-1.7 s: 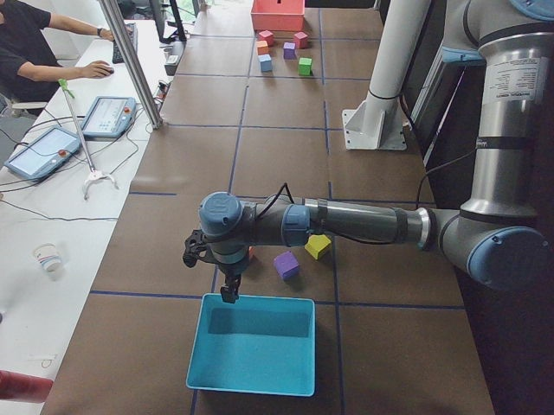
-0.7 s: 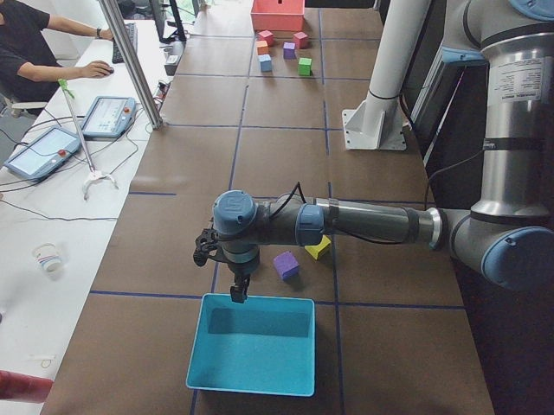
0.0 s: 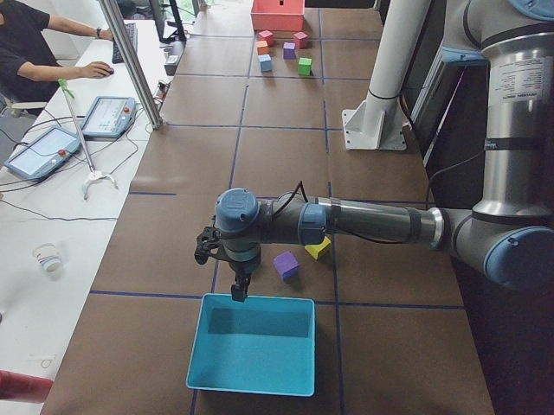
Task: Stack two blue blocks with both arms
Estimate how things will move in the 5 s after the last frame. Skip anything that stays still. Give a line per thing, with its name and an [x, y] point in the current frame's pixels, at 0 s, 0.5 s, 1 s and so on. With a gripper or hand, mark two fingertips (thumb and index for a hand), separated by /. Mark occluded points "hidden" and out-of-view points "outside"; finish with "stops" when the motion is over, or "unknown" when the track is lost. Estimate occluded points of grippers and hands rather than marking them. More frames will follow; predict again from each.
light blue block: [265, 63] [265, 63] [265, 63] [265, 63] [265, 63] [265, 63] [263, 70] [259, 80] [259, 101] [261, 111] [265, 118]
hand on the right: [113, 40]/[119, 36] [111, 40]/[116, 34] [109, 40]/[112, 32] [103, 45]/[106, 37] [91, 55]/[95, 51] [79, 65]/[84, 65] [74, 69]/[80, 70] stops
robot's left gripper: [244, 296]/[253, 265] [247, 296]/[255, 265] [252, 295]/[260, 264] [252, 295]/[260, 264] [251, 293]/[260, 262] [251, 291]/[259, 260] [250, 287]/[259, 256] [250, 285]/[259, 255] [252, 284]/[261, 253] stops
robot's right gripper: [282, 6]/[281, 0] [280, 12]/[278, 6] [273, 28]/[271, 22] [268, 47]/[266, 40] [266, 62]/[264, 54] [268, 68]/[265, 60] [264, 69]/[263, 64] [259, 83]/[258, 78] [259, 107]/[260, 102] [263, 121]/[265, 116] [265, 127]/[267, 121]

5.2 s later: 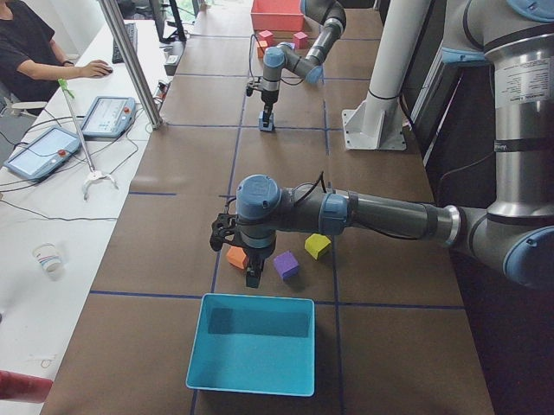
light blue block: hidden hidden hidden hidden [248, 213] [248, 213] [248, 213] [248, 213] [248, 213] [248, 193] [249, 168]
robot's left gripper: [256, 282]/[263, 251] [256, 281]/[263, 250] [255, 280]/[262, 249] [250, 265]/[254, 235] [244, 236]/[251, 212] [232, 219]/[243, 199] [236, 217]/[247, 198] [241, 218]/[250, 200] [242, 219]/[251, 201] [244, 224]/[252, 207] [245, 203]/[249, 193]
robot's right gripper: [265, 128]/[267, 122] [266, 129]/[268, 121] [265, 123]/[267, 113] [263, 99]/[265, 90] [261, 76]/[263, 68] [265, 67]/[266, 58] stops

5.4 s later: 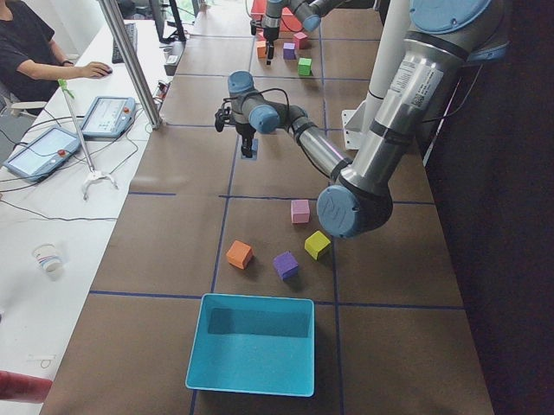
light blue block: [249, 149] [256, 126] [261, 111] [263, 110] stops
robot's left gripper: [250, 157]/[252, 147] [262, 127]/[264, 119] [262, 116]/[263, 109] [265, 115]/[265, 108] [267, 117]/[267, 110] [267, 118]/[267, 111] [266, 118]/[267, 111] [266, 118]/[267, 108] [263, 111]/[264, 99] [252, 109]/[254, 95] [238, 149]/[244, 133]
robot's right gripper: [268, 65]/[267, 56] [269, 65]/[267, 56] [269, 66]/[268, 56] [269, 67]/[268, 57] [269, 68]/[268, 58] [269, 68]/[268, 58] [270, 69]/[269, 59] [270, 69]/[269, 59] [270, 69]/[269, 59] [269, 68]/[268, 58] [263, 52]/[262, 44]

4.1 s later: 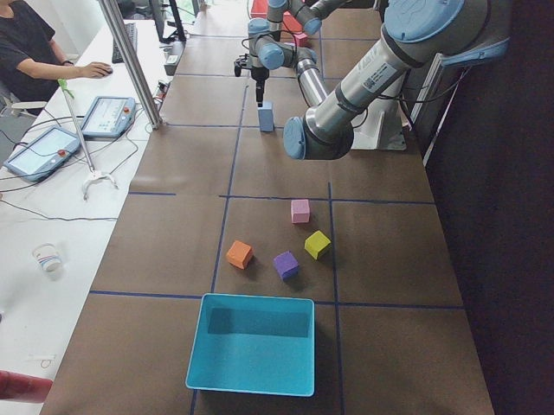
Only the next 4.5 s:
robot's left gripper: [261, 107]/[262, 95] [250, 115]/[253, 101] [233, 162]/[242, 145] [213, 219]/[227, 198] [206, 268]/[221, 241] [218, 288]/[229, 258] [216, 288]/[226, 258] [217, 289]/[228, 259] stops
robot's right gripper: [270, 69]/[269, 59] [268, 66]/[267, 56] [263, 47]/[261, 38] [266, 22]/[263, 16] [266, 10]/[263, 4] [266, 14]/[263, 7] [267, 17]/[264, 10] stops

